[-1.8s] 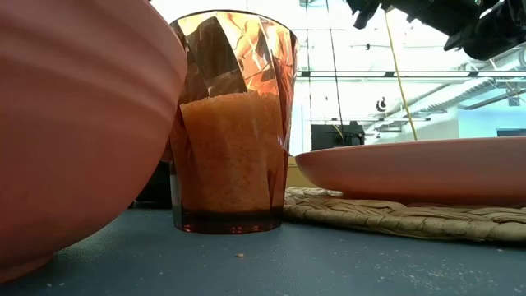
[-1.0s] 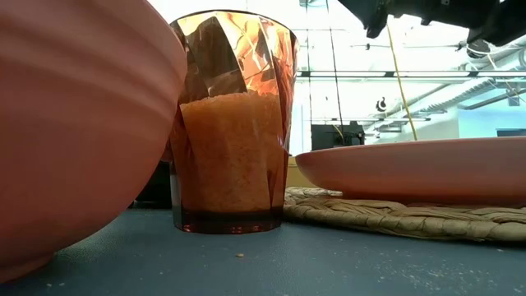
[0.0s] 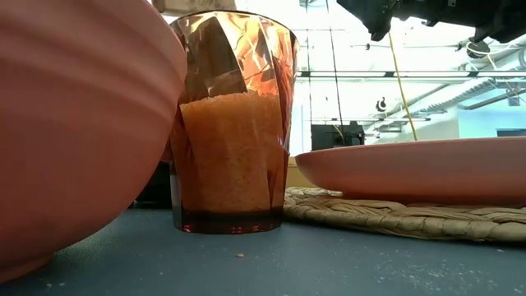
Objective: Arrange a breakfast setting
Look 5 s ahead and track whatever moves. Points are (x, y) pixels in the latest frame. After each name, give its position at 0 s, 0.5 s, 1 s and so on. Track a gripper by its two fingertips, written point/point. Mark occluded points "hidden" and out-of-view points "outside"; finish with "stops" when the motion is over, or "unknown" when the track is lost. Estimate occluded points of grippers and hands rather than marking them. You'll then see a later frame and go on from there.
brown printed carton: (195, 7) (179, 15) (156, 23) hidden hidden hidden hidden hidden hidden hidden hidden
robot's left gripper: outside (157, 9)/(166, 8) (142, 84)/(152, 85) (136, 114)/(146, 114) (134, 122)/(144, 122) (127, 127)/(143, 126) (125, 128)/(148, 130) (128, 131)/(150, 133) (125, 131)/(154, 133) (124, 129)/(153, 132) (133, 108)/(162, 110)

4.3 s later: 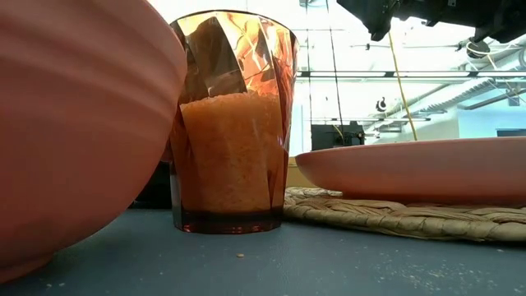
robot's left gripper: (124, 130)/(154, 133) (130, 119)/(159, 121) (138, 94)/(167, 96) (144, 77)/(172, 79) (137, 62)/(166, 60) (135, 50)/(164, 42) (140, 29)/(167, 20) (145, 10)/outside outside outside outside

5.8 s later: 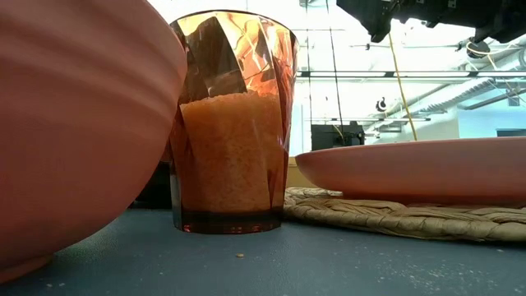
pink ribbed bowl: (70, 123) (70, 123) (70, 123) (70, 123) (70, 123) (70, 123) (71, 121) (81, 100) (54, 89) hidden hidden
robot's left gripper: outside outside outside outside outside/(22, 82) outside/(32, 124) outside/(3, 140) outside outside outside outside
robot's right gripper: outside outside/(338, 4) outside/(338, 4) outside/(338, 4) outside/(338, 4) outside/(338, 4) outside/(338, 4) outside/(338, 4) outside/(338, 4) outside/(338, 3) outside

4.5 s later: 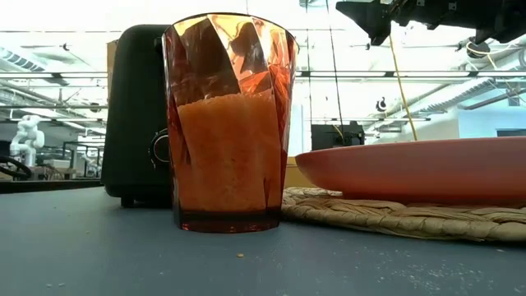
pink ribbed bowl: hidden hidden (296, 7) (299, 6) (311, 7) (353, 28) (353, 87) (340, 116) (336, 135) (333, 154) (331, 161)
robot's left gripper: outside outside (274, 28)/(274, 27) (269, 45)/(270, 44) (291, 28)/(291, 27) (320, 61)/(321, 60) (314, 107)/(315, 106) (300, 122)/(301, 121) (292, 144)/(293, 144) stops
robot's right gripper: outside/(338, 3) outside outside outside outside outside outside outside outside stops

